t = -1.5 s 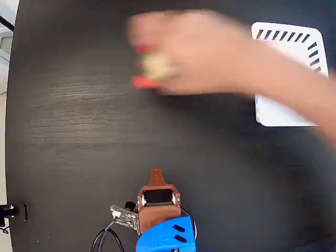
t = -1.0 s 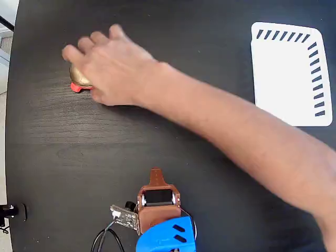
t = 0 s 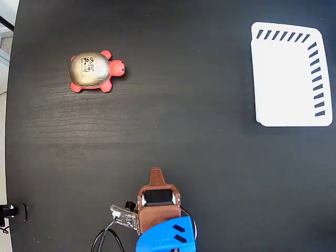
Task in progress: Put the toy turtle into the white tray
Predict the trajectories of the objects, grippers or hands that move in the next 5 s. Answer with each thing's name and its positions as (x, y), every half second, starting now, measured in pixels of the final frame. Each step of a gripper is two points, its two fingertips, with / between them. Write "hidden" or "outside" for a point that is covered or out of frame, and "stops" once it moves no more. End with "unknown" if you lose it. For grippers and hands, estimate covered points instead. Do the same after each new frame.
brown robot gripper: (155, 168)/(156, 171) (155, 168)/(156, 171) (155, 168)/(156, 171) (155, 168)/(156, 170) (155, 167)/(156, 170) (155, 167)/(156, 170) (150, 160)/(151, 163) (132, 128)/(133, 134) (111, 93)/(114, 107) (101, 71)/(107, 99) (92, 49)/(100, 91)

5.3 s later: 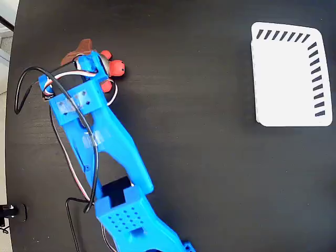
red toy turtle with gold shell: (96, 71) (96, 71) (96, 72) (96, 74) (108, 64) (156, 61) (233, 65) (292, 68) (286, 67) stops
brown robot gripper: (88, 40)/(97, 88) (87, 46)/(96, 89) (89, 51)/(96, 90) (90, 56)/(96, 91) (102, 43)/(108, 83) (152, 36)/(152, 80) (240, 48)/(224, 81) (307, 56)/(280, 79) (299, 55)/(274, 77) (304, 55)/(276, 78) (306, 54)/(275, 79)

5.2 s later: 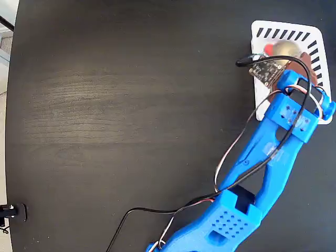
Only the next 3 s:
brown robot gripper: (305, 53)/(274, 79) (298, 57)/(275, 79) (227, 67)/(216, 81) (156, 80)/(156, 87) (145, 123)/(146, 127) (147, 148)/(148, 151) (150, 165)/(151, 167)

